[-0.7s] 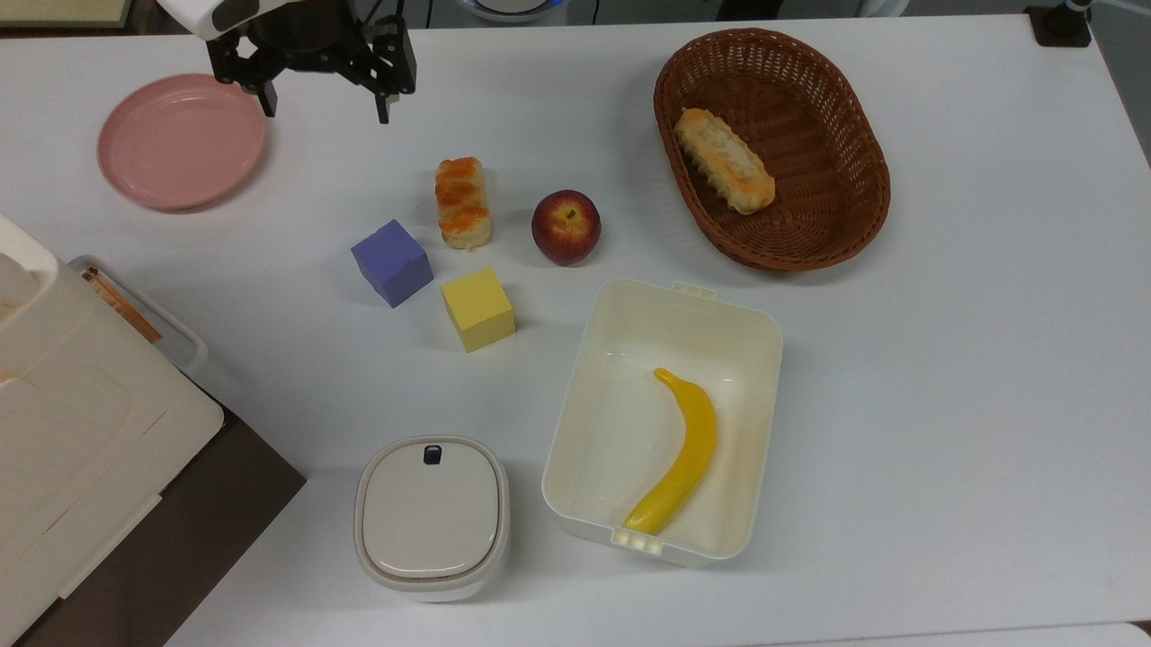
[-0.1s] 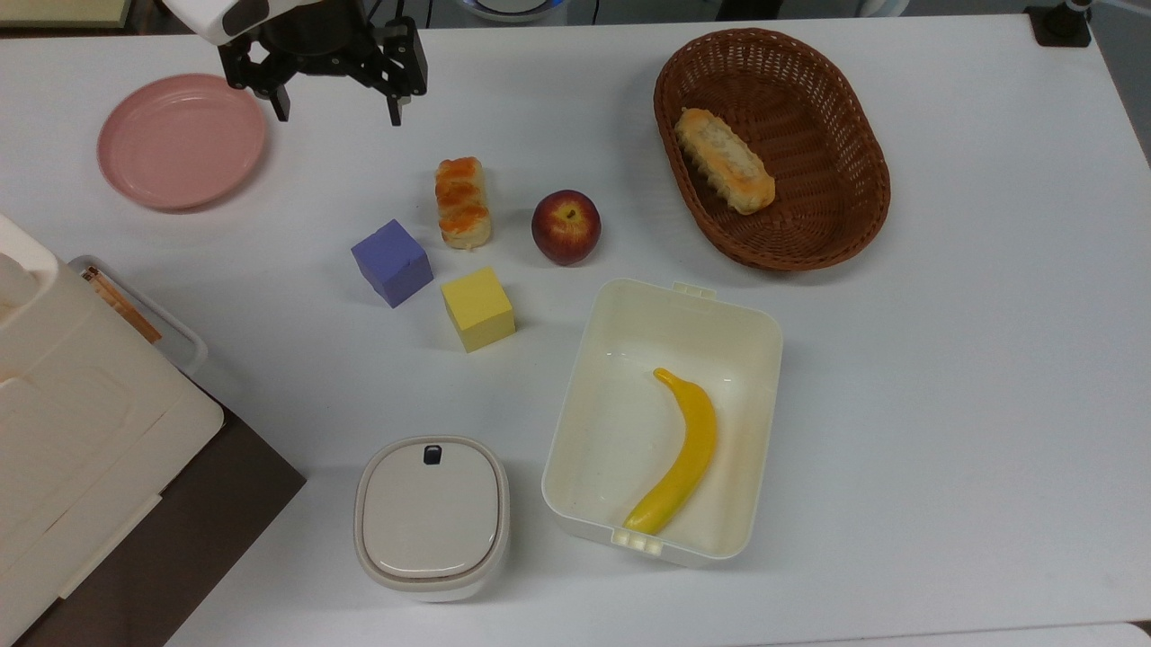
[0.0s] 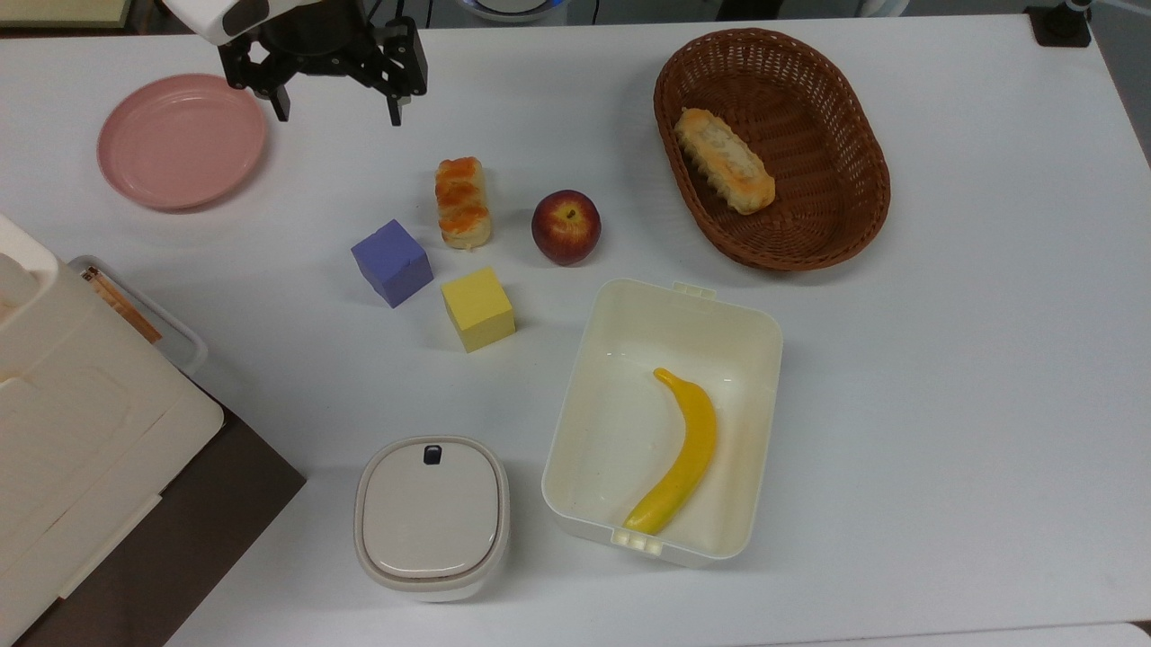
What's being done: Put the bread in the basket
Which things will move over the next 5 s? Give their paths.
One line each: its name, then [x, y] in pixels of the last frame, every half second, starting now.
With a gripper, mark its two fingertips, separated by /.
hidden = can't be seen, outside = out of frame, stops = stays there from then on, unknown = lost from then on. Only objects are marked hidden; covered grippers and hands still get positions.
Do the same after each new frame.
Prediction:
gripper: [290, 112]/[391, 116] [291, 112]/[392, 115] [296, 112]/[396, 114] [302, 114]/[402, 114] [324, 86]/[418, 82] [358, 133]/[440, 127] [391, 167]/[467, 159] [413, 185]/[485, 181] [415, 193]/[484, 193] [430, 194]/[471, 194] [448, 194]/[453, 194]

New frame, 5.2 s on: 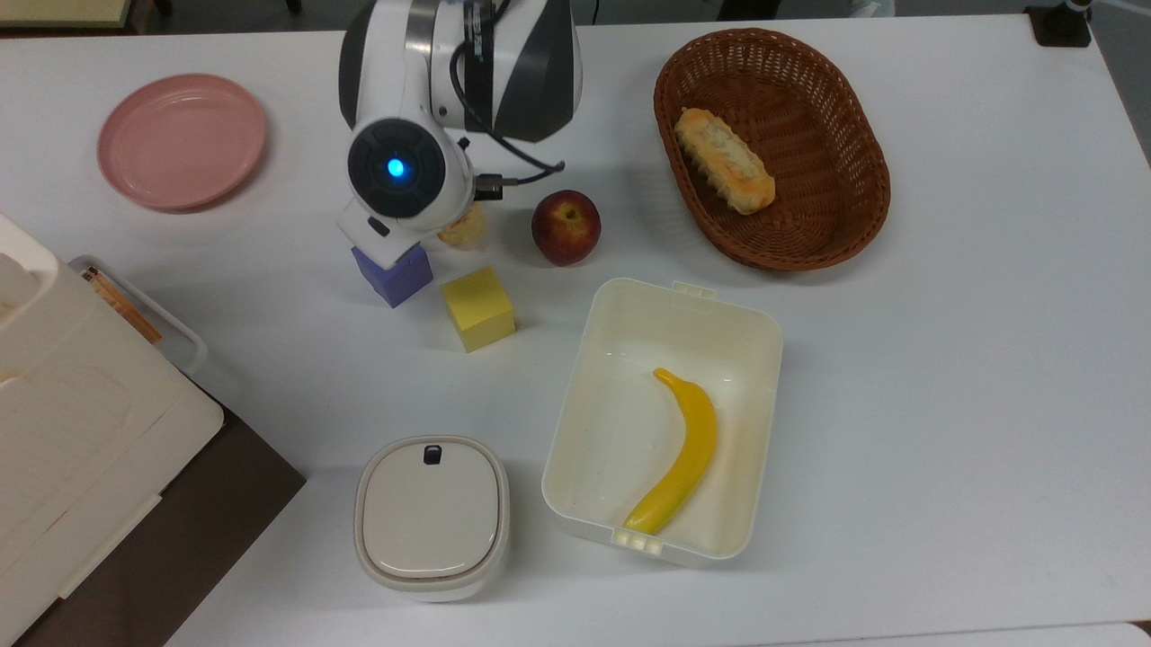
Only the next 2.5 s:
small golden bread roll: [460, 199] [471, 138] [582, 87] [728, 135] [812, 143] [817, 146]
gripper: [446, 190]/[452, 190] [457, 126]/[461, 126] [581, 60]/[586, 59] [718, 19]/[746, 15] [585, 42]/[679, 35] [330, 76]/[431, 78]

